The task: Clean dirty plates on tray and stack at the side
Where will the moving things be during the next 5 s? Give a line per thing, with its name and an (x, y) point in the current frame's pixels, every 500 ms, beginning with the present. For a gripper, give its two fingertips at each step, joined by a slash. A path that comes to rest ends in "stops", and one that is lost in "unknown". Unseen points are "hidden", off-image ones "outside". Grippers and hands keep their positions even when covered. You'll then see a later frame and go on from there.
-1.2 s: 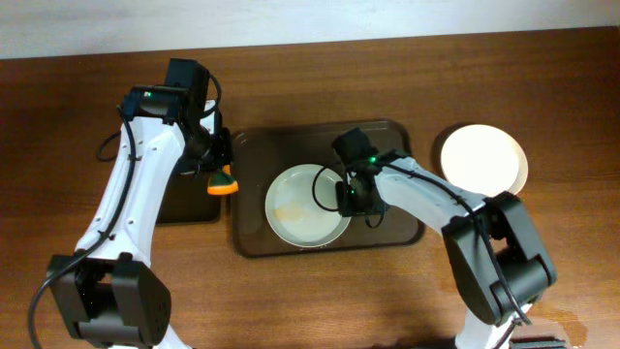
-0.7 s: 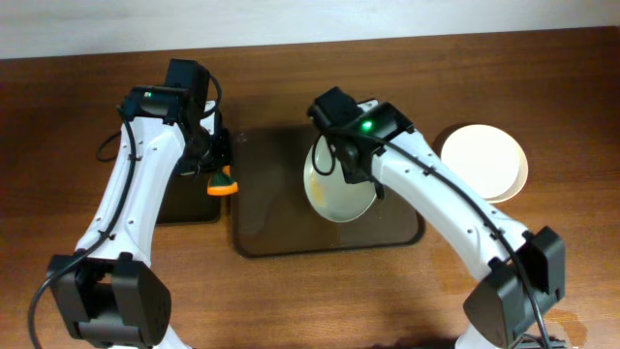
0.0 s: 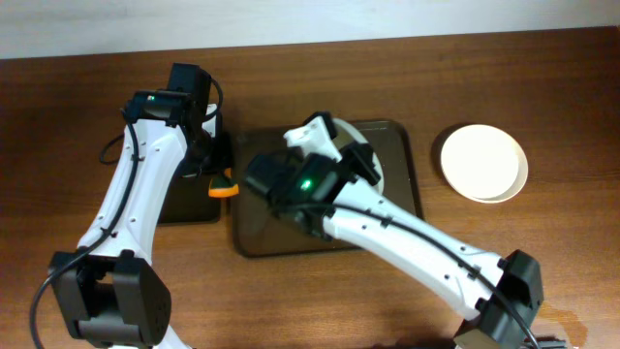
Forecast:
white plate: (353, 162) (416, 162) (479, 162) (485, 162) stops
green and orange sponge: (223, 181) (223, 180) (224, 179) (196, 142) (194, 152) (196, 160) stops
robot's left gripper: (221, 171)/(221, 171) (221, 170)/(221, 170) (221, 169)/(221, 169) (183, 141)/(183, 141) (178, 161)/(212, 147) (186, 149)/(186, 149) (179, 146)/(180, 146) (153, 145)/(198, 125) stops
robot's right gripper: (372, 149)/(372, 148) (536, 158)/(537, 158) (509, 164)/(526, 174) (328, 182)/(348, 180) (293, 205)/(317, 195) (293, 204)/(318, 194) (301, 205)/(329, 197) (362, 252)/(414, 239) (411, 225)/(461, 226) (427, 224)/(469, 222) (424, 209)/(465, 205)

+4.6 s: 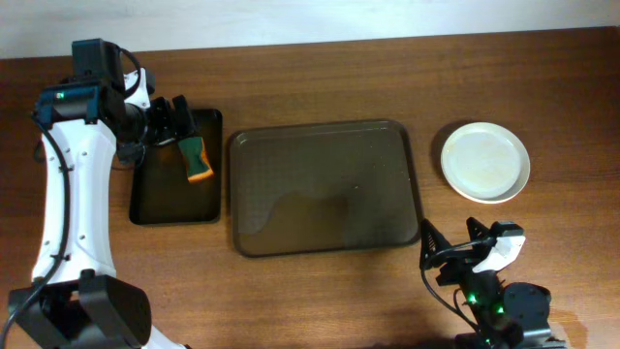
robot's left gripper: (153, 145)/(198, 125) (153, 145)/(198, 125) (153, 145)/(198, 125) (153, 145)/(198, 125) (145, 163)/(191, 145) (167, 231)/(213, 221) (171, 238)/(217, 232) (148, 228)/(202, 225) stops
robot's right gripper: (426, 220)/(468, 218) (434, 203)/(477, 202) (434, 209)/(485, 207) stops

